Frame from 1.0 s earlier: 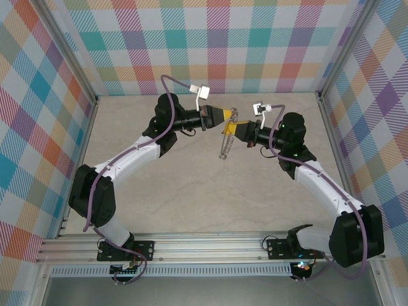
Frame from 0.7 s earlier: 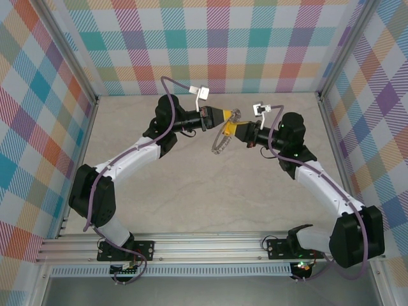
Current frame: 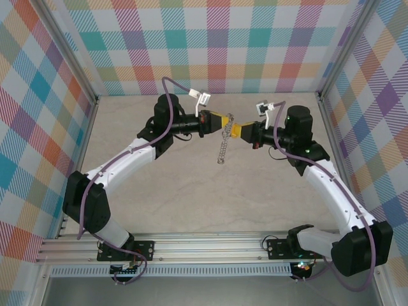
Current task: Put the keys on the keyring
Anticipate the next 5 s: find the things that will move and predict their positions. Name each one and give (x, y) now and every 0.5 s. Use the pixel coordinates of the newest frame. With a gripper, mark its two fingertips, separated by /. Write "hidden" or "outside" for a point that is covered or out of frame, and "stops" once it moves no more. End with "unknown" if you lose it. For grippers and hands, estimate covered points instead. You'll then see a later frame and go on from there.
metal keyring plate with small rings: (226, 139) (228, 140) (229, 142) (228, 141) (226, 141) (225, 141) (225, 134) (224, 126) (224, 119) (215, 124) (207, 130)
key with yellow tag: (229, 129) (231, 127) (232, 123) (231, 120) (231, 120) (231, 120) (228, 117) (225, 114) (222, 111) (218, 128) (214, 145)
robot's left gripper: (228, 120)/(228, 120) (228, 121)/(228, 121) (228, 122)/(228, 122) (228, 122)/(228, 122) (228, 122)/(228, 122) (229, 120)/(229, 121) (227, 118)/(229, 120) (210, 109)/(215, 113) (199, 110)/(205, 112) (196, 111)/(202, 113) (196, 116)/(202, 117)
robot's right gripper: (236, 128)/(236, 128) (236, 126)/(236, 126) (236, 120)/(237, 120) (235, 118)/(235, 118) (236, 123)/(237, 123) (235, 117)/(235, 117) (236, 115)/(236, 115) (233, 117)/(233, 117) (225, 108)/(226, 108) (222, 111)/(222, 111) (215, 142)/(215, 142)

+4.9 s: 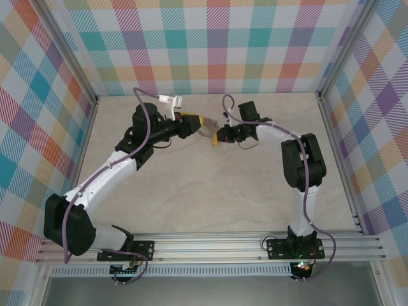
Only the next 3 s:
metal keyring plate with small rings: (208, 128) (205, 141) (204, 144) stops
key with yellow tag: (215, 142) (209, 158) (198, 167) stops
robot's left gripper: (196, 116)/(202, 117) (197, 115)/(202, 117) (197, 116)/(203, 117) (190, 117)/(202, 119) (142, 126)/(165, 125) (124, 156)/(146, 152) (129, 154)/(150, 152)
robot's right gripper: (216, 138)/(216, 138) (210, 154)/(210, 154) (201, 166)/(206, 167) (222, 141)/(235, 142) (272, 132)/(293, 139) (281, 150)/(303, 155) (271, 148)/(292, 149)

